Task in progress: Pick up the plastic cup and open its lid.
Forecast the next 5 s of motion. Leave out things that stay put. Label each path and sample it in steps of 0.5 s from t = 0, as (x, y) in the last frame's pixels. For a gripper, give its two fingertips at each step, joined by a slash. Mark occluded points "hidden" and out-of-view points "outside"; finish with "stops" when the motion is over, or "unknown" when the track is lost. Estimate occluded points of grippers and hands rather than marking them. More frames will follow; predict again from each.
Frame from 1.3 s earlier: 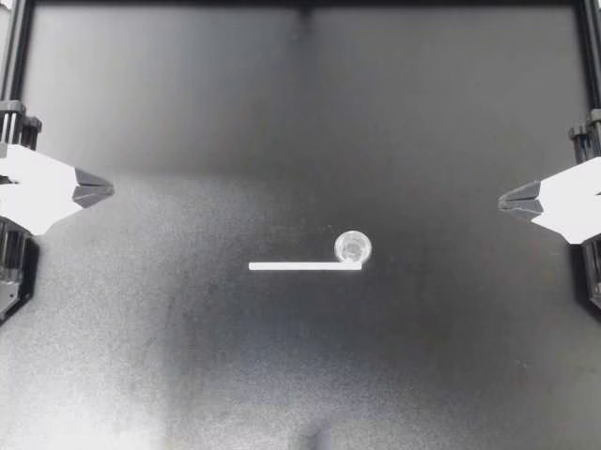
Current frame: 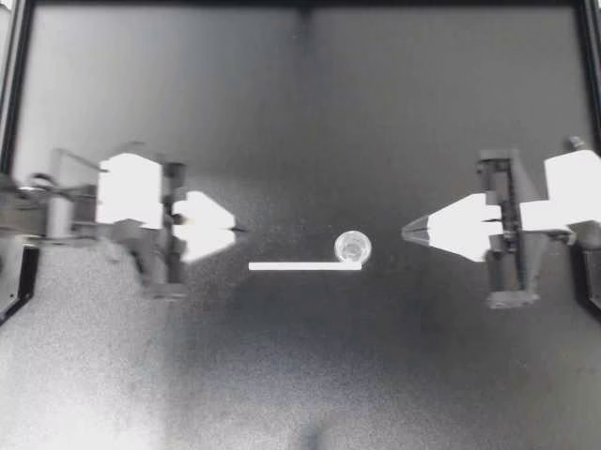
clear plastic cup with lid: (353, 247) (353, 247) (353, 247) (353, 247) (353, 248) (351, 249) (345, 251) (330, 238) (315, 224) (304, 213) (305, 213)
robot's left gripper: (253, 229)/(253, 245) (305, 226)/(306, 275) (334, 231)/(335, 277) (345, 227)/(347, 272) (349, 228)/(351, 274) (355, 231)/(357, 277) (354, 240)/(356, 274) (343, 241)/(345, 268) (308, 211)/(308, 242) stops
robot's right gripper: (411, 231)/(411, 231) (376, 235)/(376, 235) (367, 239)/(367, 239) (368, 240)/(368, 240) (368, 244)/(368, 244) (365, 245)/(365, 245) (362, 245)/(362, 245) (362, 223)/(362, 223) (372, 225)/(371, 217) (346, 239)/(345, 194) (331, 236)/(330, 196)

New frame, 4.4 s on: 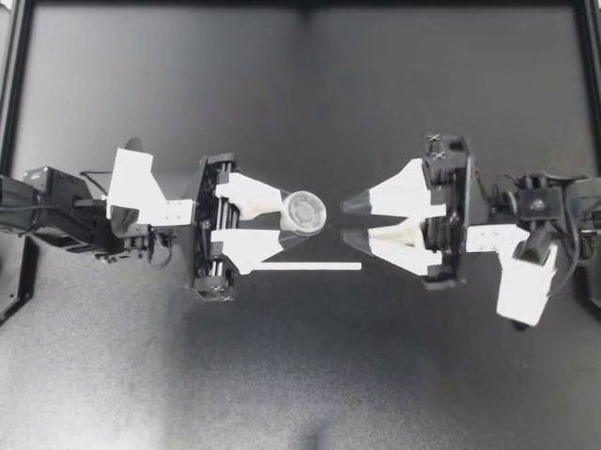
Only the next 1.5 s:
robot's right gripper: (351, 242)/(350, 193) (332, 236)/(330, 197) (331, 222)/(338, 179) (363, 196)/(382, 146)

